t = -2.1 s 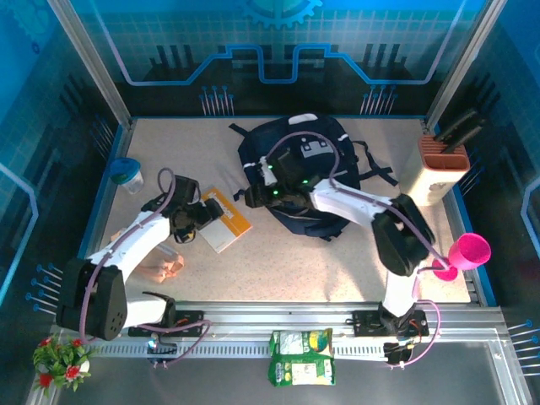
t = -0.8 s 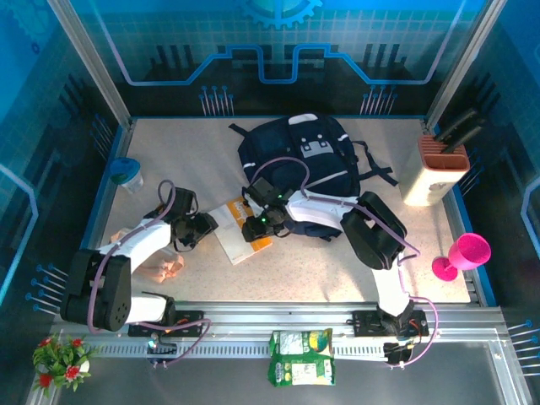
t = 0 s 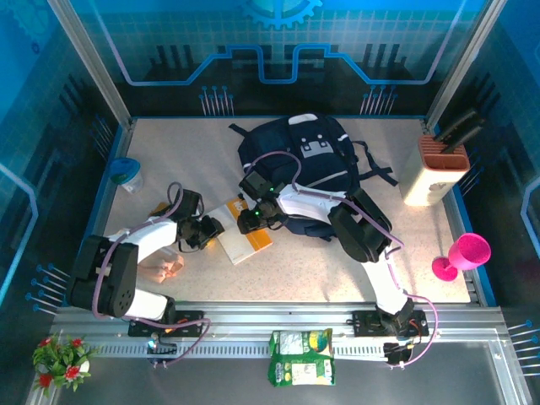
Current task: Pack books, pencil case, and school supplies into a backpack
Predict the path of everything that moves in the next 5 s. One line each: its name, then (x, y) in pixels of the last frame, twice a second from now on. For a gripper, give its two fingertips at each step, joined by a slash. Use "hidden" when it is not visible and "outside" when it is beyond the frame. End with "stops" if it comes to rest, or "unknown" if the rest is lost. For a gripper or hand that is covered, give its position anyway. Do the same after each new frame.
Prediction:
white and orange notebook: (240, 230) (240, 230) (241, 229) (242, 225) (240, 223) (247, 201) (263, 165) (282, 155) (293, 155) (328, 160) (362, 167)
left gripper: (221, 229)/(213, 243) (221, 229)/(214, 242) (224, 226)/(217, 239) (228, 221)/(222, 232) (226, 221)/(223, 227) (235, 203)/(234, 206) (254, 169)/(255, 172) (276, 159)/(277, 162) (282, 160)/(283, 164) (306, 172)/(306, 179) (330, 194)/(324, 203)
right gripper: (240, 224)/(242, 227) (240, 224)/(242, 227) (242, 221)/(244, 225) (244, 220)/(245, 224) (246, 221)/(248, 224) (266, 203)/(273, 212) (297, 173)/(312, 193) (305, 167)/(313, 188) (307, 170)/(310, 178) (336, 175)/(338, 179) (364, 181)/(366, 184)

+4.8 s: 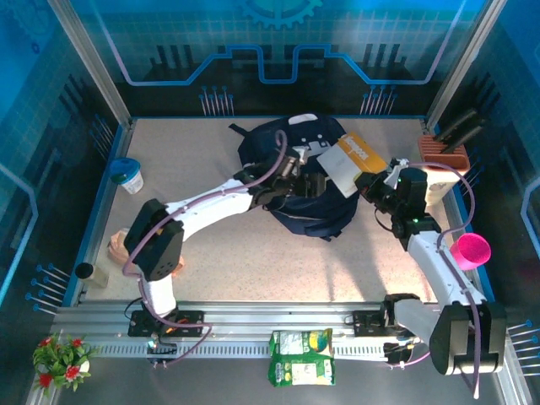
white and orange notebook: (353, 164) (372, 171) (384, 175) (381, 178) (357, 185) (335, 180) (321, 176) hidden hidden hidden hidden
left gripper: (325, 180)/(323, 189) (332, 205)/(322, 215) (327, 202)/(318, 210) (324, 190)/(319, 194) (319, 168)/(316, 171) (318, 166)/(315, 169) (313, 161)/(311, 164) (310, 156)/(308, 160) (298, 159)/(295, 165) (267, 164)/(263, 174) (251, 165)/(243, 177)
right gripper: (357, 178)/(359, 181) (373, 185)/(373, 188) (380, 190)/(381, 194) (377, 194)/(378, 198) (359, 199)/(359, 202) (338, 194)/(339, 197) (324, 186)/(326, 194) (319, 177)/(325, 196) (332, 178)/(343, 198) (338, 184)/(348, 199) (329, 198)/(342, 209)

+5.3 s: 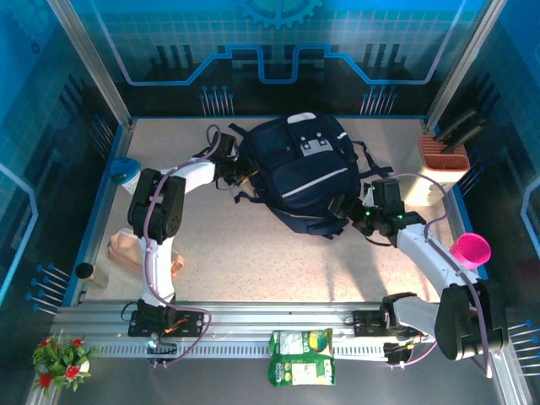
navy blue backpack: (301, 173) (301, 173) (276, 168) (282, 166) (286, 165) stops
left gripper: (256, 166)/(246, 180) (253, 172)/(250, 177) (235, 181)/(234, 184) (250, 192)/(247, 195) (261, 197)/(258, 201) stops
right gripper: (330, 204)/(343, 215) (327, 211)/(341, 225) (319, 188)/(332, 205) (302, 197)/(309, 209) (282, 210)/(286, 218) (268, 217)/(271, 223) (266, 206)/(269, 211) (265, 196)/(267, 200) (283, 200)/(285, 204) (300, 204)/(302, 208) (316, 206)/(318, 209)

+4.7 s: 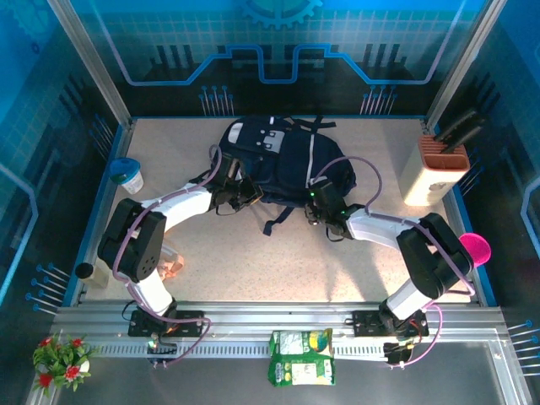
navy blue backpack: (287, 162) (288, 161) (298, 159) (292, 165) (292, 165) (292, 165) (286, 166) (278, 167) stops
left gripper: (261, 194)/(258, 197) (261, 191)/(259, 194) (261, 175)/(257, 181) (246, 180)/(237, 198) (258, 192)/(254, 200) (261, 195)/(258, 199) (253, 192)/(246, 202) (242, 188)/(231, 205) (241, 193)/(233, 204) (240, 197)/(236, 203) (235, 197)/(233, 201)
right gripper: (306, 206)/(308, 209) (318, 206)/(320, 210) (310, 208)/(312, 212) (273, 207)/(275, 211) (274, 208)/(276, 212) (304, 209)/(306, 212) (293, 208)/(295, 212) (264, 207)/(266, 211) (276, 208)/(278, 212) (290, 210)/(292, 213) (310, 198)/(312, 202)

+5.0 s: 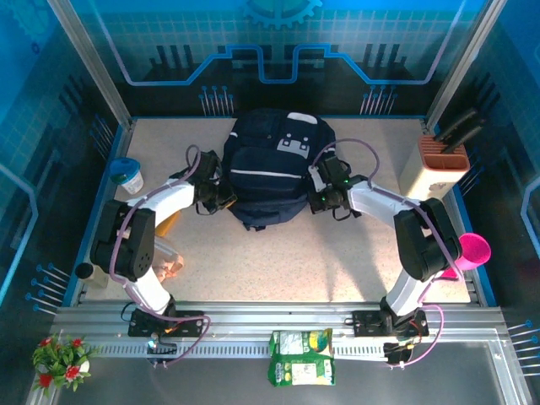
navy blue backpack: (276, 166) (275, 165) (273, 168) (272, 174) (272, 174) (272, 174) (269, 170) (267, 180) stops
left gripper: (235, 197)/(233, 201) (235, 197)/(233, 201) (241, 197)/(238, 202) (265, 199)/(260, 207) (294, 204)/(284, 213) (296, 203)/(284, 211) (292, 200)/(288, 203) (278, 205)/(275, 209) stops
right gripper: (310, 198)/(312, 202) (321, 178)/(322, 182) (320, 172)/(321, 177) (318, 176)/(320, 183) (322, 179)/(325, 186) (328, 180)/(330, 186) (326, 177)/(328, 184) (311, 162)/(319, 171) (303, 154)/(313, 165) (300, 158)/(310, 168) (300, 167)/(309, 173)

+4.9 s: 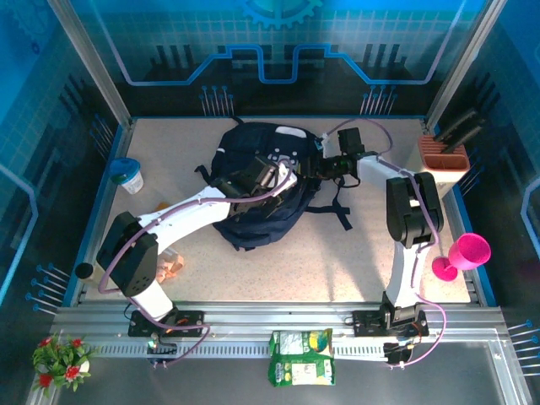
left gripper: (276, 208)/(273, 211) (276, 206)/(273, 210) (276, 204)/(273, 208) (277, 201)/(273, 204) (277, 200)/(273, 203) (277, 200)/(273, 203) (277, 200)/(273, 203) (283, 193)/(280, 197) (289, 186)/(287, 190) (294, 181)/(292, 185) (295, 177)/(293, 181)
right gripper: (300, 166)/(310, 173) (301, 169)/(307, 174) (302, 171)/(306, 176) (302, 175)/(306, 180) (296, 172)/(301, 178) (297, 173)/(300, 178) (299, 175)/(300, 178) (299, 179)/(302, 183) (300, 183)/(303, 188) (301, 186)/(305, 191) (305, 182)/(310, 189)

